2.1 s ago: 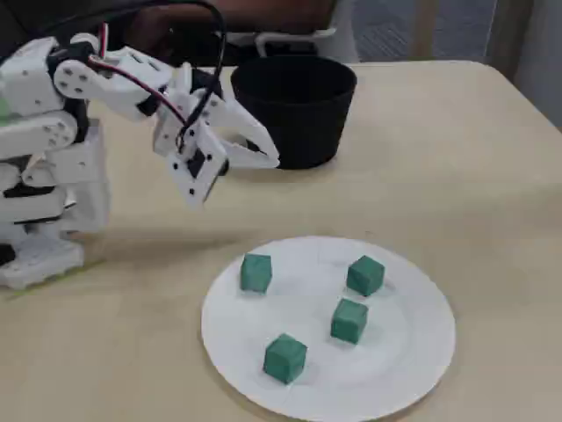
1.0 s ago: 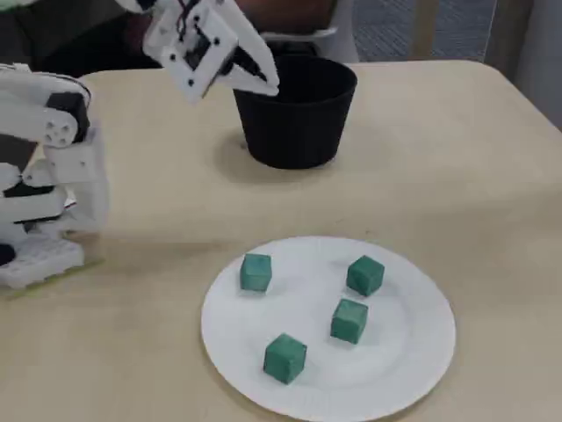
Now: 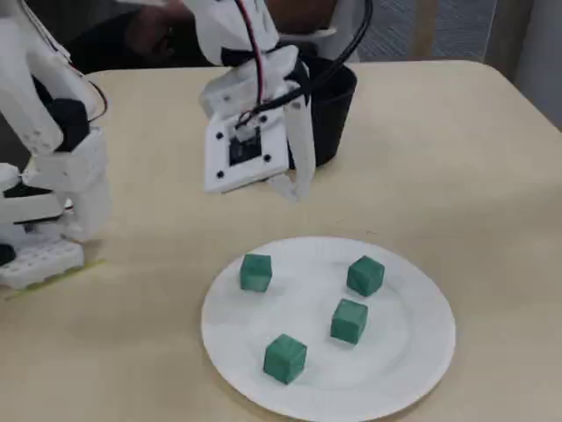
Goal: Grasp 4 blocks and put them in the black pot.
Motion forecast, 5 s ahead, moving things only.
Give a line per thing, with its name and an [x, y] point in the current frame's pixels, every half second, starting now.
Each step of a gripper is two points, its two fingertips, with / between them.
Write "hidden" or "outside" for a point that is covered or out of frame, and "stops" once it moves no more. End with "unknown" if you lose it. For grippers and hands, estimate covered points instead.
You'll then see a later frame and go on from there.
white robot gripper: [297, 200]/[304, 196] [309, 210]/[322, 203] [308, 216]/[326, 209] [304, 217]/[325, 210] [301, 220]/[322, 214] [300, 223]/[321, 216] [300, 224]/[320, 218] [306, 243]/[323, 238] [314, 266]/[336, 265] [323, 285]/[353, 287] [331, 302]/[368, 307]

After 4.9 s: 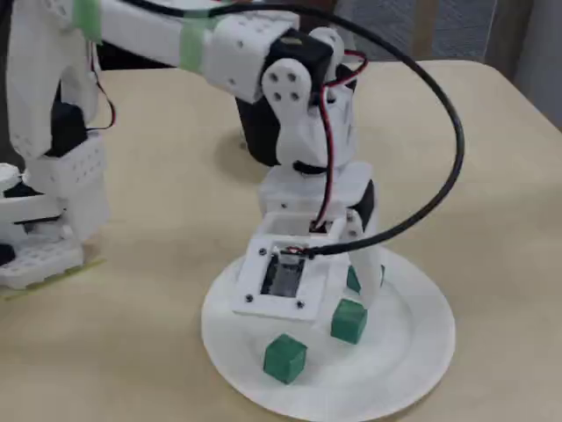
green cube: [350, 321] [346, 324] [339, 331] [329, 340] [331, 345] [332, 346] [331, 345] [323, 308] [303, 180] [283, 51] hidden
white robot gripper: [330, 302]/[368, 307] [331, 307]/[367, 314] [328, 313]/[365, 326] [319, 319]/[344, 327] [315, 322]/[374, 338] [305, 324]/[367, 342] [303, 332]/[359, 352] [303, 305]/[340, 318] [289, 184]/[317, 183] [274, 63]/[295, 48] [299, 106]/[325, 97]

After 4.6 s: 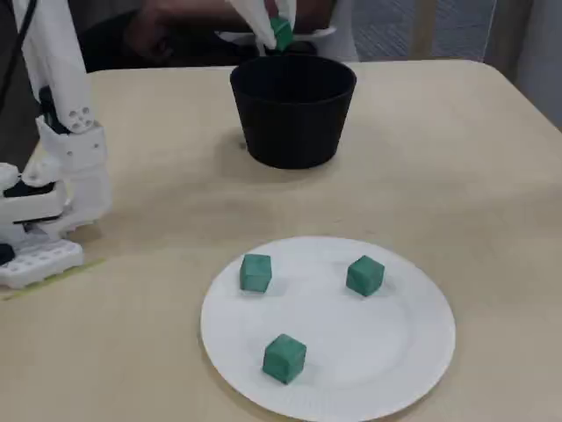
green cube: [365, 276] [365, 276] [365, 276] [365, 276] [365, 276] [365, 276] [426, 203] [332, 53] hidden hidden hidden
white robot gripper: [272, 47]/[292, 30] [303, 116]/[330, 107] [333, 185]/[369, 184] [364, 254]/[407, 261] [350, 251]/[405, 268] [342, 265]/[387, 290] [410, 202]/[447, 210] [322, 65]/[344, 52] [304, 100]/[326, 84] [313, 181]/[340, 167] [266, 212]/[288, 209]

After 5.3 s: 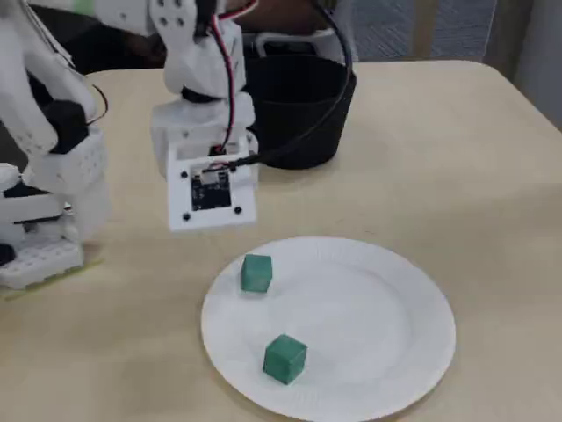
green cube: [256, 273] [255, 278] [254, 282] [254, 287] [254, 292] [253, 295] [243, 312] [241, 316] stops
white robot gripper: [223, 225]/[245, 222] [231, 255]/[253, 250] [235, 270]/[267, 269] [238, 277]/[285, 282] [241, 283]/[302, 295] [242, 281]/[272, 288] [267, 267]/[285, 270] [286, 238]/[340, 242] [282, 287]/[356, 303] [292, 316]/[381, 345] [273, 324]/[350, 362]

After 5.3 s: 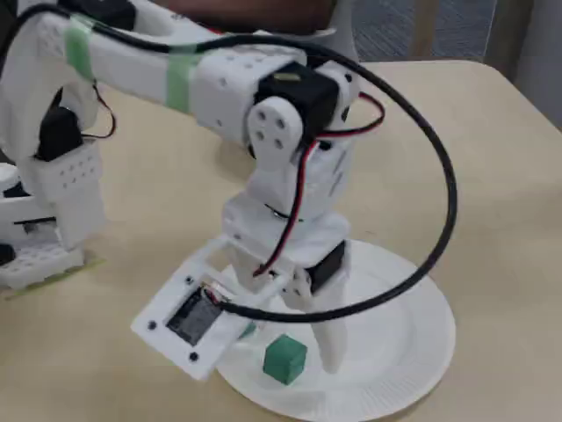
green cube: [284, 359] [270, 349] [381, 130] hidden hidden hidden hidden hidden hidden hidden hidden
green cube: [241, 316] [241, 316] [241, 316] [241, 316] [241, 316] [241, 316] [240, 315] [240, 311] [254, 305] [268, 298] [277, 295]
white robot gripper: [261, 329]/[332, 372] [254, 333]/[292, 365] [367, 142]/[400, 132] [357, 137]/[382, 125] [308, 191]/[323, 187] [264, 245]/[279, 251] [235, 292]/[280, 313] [211, 300]/[250, 327] [233, 291]/[282, 312] [255, 283]/[313, 298] [270, 279]/[327, 290]

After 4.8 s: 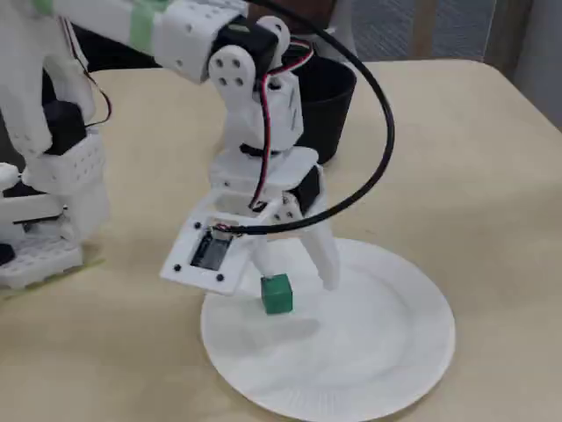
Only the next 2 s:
white robot gripper: [268, 278]/[332, 289] [274, 280]/[321, 291] [280, 281]/[309, 293] [280, 283]/[321, 295] [267, 281]/[305, 292]

